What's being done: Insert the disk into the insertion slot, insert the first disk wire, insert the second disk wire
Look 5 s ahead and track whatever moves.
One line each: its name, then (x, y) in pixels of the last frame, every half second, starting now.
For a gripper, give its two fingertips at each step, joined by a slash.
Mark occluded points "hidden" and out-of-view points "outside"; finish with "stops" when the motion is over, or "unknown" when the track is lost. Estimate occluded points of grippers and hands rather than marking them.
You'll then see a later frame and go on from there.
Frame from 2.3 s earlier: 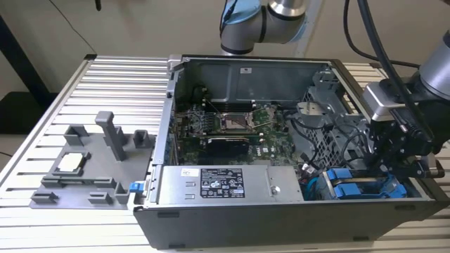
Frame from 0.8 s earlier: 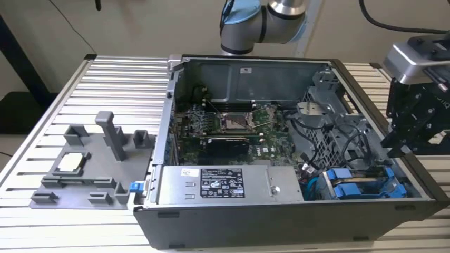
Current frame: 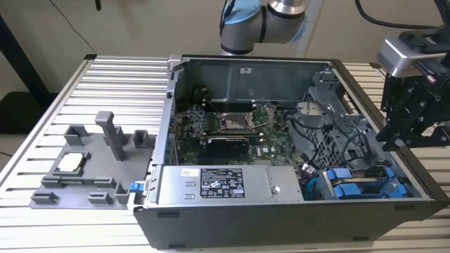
gripper: (385, 138)/(391, 147) (378, 130)/(383, 138) (371, 122)/(377, 130) (367, 119)/(372, 127) (364, 119)/(368, 126) (357, 119)/(361, 126) (350, 119)/(354, 126) (345, 119)/(350, 126) (339, 119)/(344, 127) (332, 119)/(337, 127) (328, 120)/(333, 128)

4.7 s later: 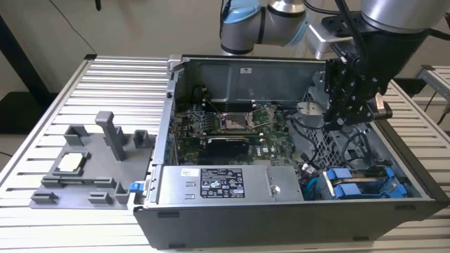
black disk cable: (302, 131) (302, 131) (302, 131) (302, 131) (302, 131) (303, 131) (304, 131) (306, 132) (308, 132) (311, 133) (315, 134)
gripper: (331, 120)/(335, 127) (327, 121)/(332, 128) (324, 122)/(329, 129) (324, 122)/(329, 129) (325, 122)/(329, 129) (326, 124)/(328, 127) (326, 124)/(328, 127) (327, 126)/(329, 128) (332, 131)/(334, 133) (338, 136)/(340, 139) (344, 141)/(345, 144)

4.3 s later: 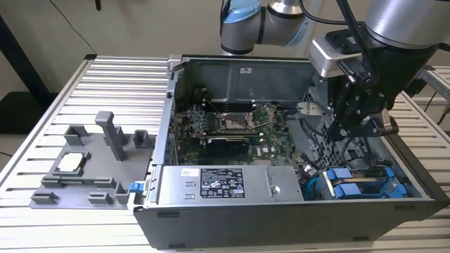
black disk cable: (309, 133) (314, 134) (318, 134) (322, 135) (325, 136) (327, 137) (328, 137) (331, 138) stops
gripper: (335, 134)/(337, 137) (341, 139)/(343, 142) (347, 144)/(349, 147) (353, 147)/(355, 150) (359, 149)/(361, 152) (359, 151)/(361, 154) (360, 153)/(361, 156) (363, 155)/(365, 158) (363, 157)/(364, 160) stops

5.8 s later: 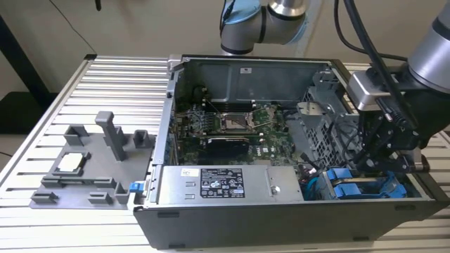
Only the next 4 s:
gripper: (362, 161)/(364, 164) (363, 162)/(365, 165) (363, 163)/(365, 166) (362, 165)/(364, 168) (361, 163)/(365, 170) (363, 160)/(368, 167) (368, 154)/(372, 162) (370, 151)/(375, 159) (370, 151)/(375, 159)

